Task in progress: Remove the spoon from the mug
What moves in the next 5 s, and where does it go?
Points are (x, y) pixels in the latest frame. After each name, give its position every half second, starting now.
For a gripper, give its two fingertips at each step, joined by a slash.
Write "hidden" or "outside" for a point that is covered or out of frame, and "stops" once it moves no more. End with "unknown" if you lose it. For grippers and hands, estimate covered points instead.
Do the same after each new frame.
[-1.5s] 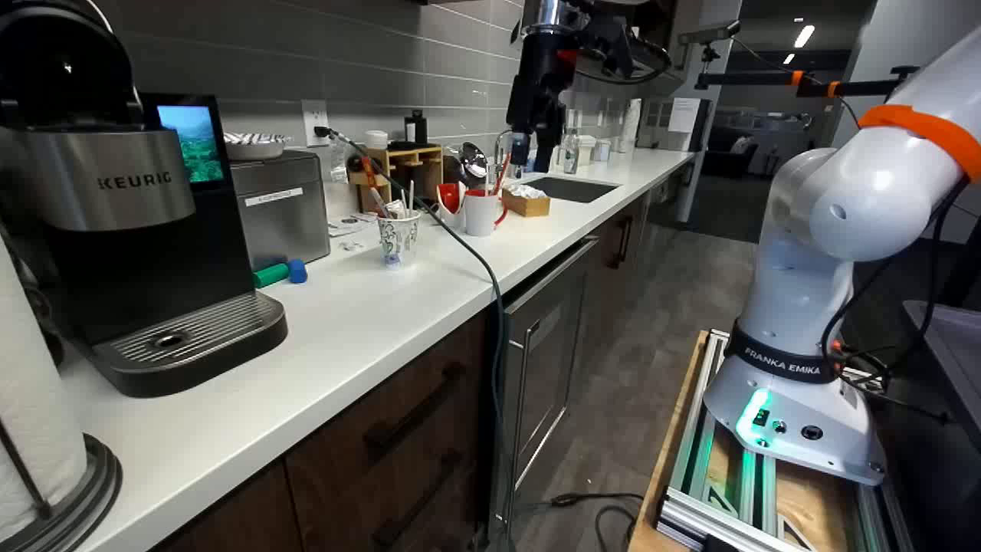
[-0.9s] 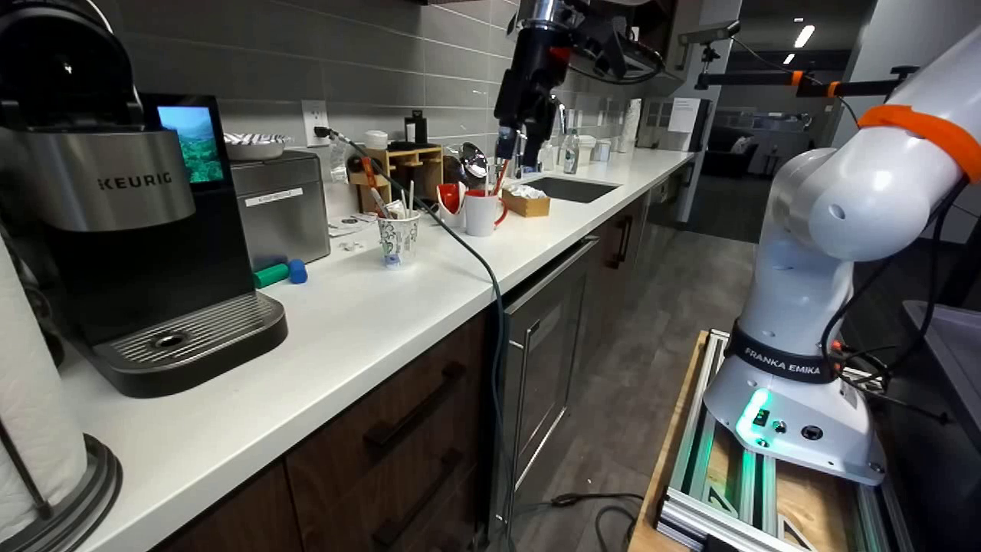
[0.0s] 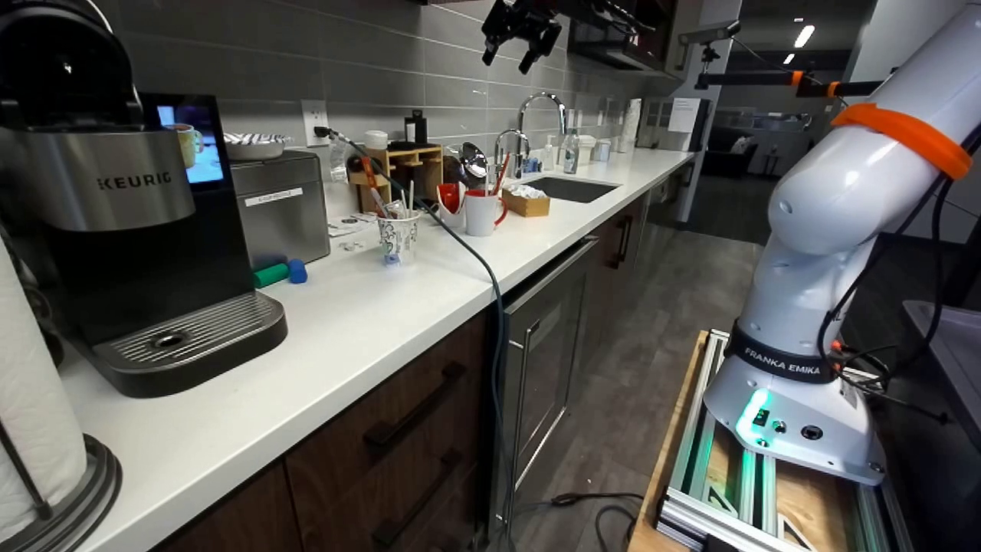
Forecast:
gripper: (521, 71)/(487, 64) (543, 81)/(508, 78) (540, 107)/(506, 107) (510, 138)/(479, 140) (512, 152)/(481, 153) (511, 165)/(480, 165) (505, 163)/(474, 161) (493, 159)/(463, 156) (500, 168)/(470, 164) (501, 176)/(471, 174) (490, 180)/(472, 179)

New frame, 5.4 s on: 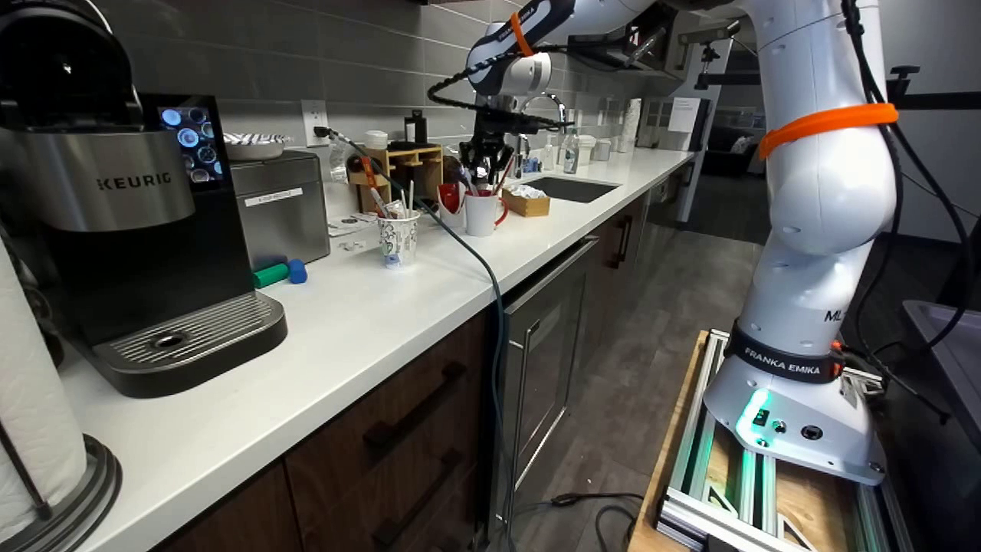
silver spoon: (477, 195) (477, 195) (477, 195) (477, 193) (482, 190) (472, 182) (452, 170) (432, 159) (418, 164) (416, 176) (418, 191)
gripper: (489, 183)/(475, 183) (489, 177)/(462, 181) (475, 177)/(451, 182) (470, 175)/(459, 178) (479, 173)/(478, 173) (471, 160)/(470, 160) (454, 130)/(453, 130) (432, 119)/(432, 119) (418, 126)/(417, 126) (414, 135)/(414, 135) (419, 154)/(419, 154)

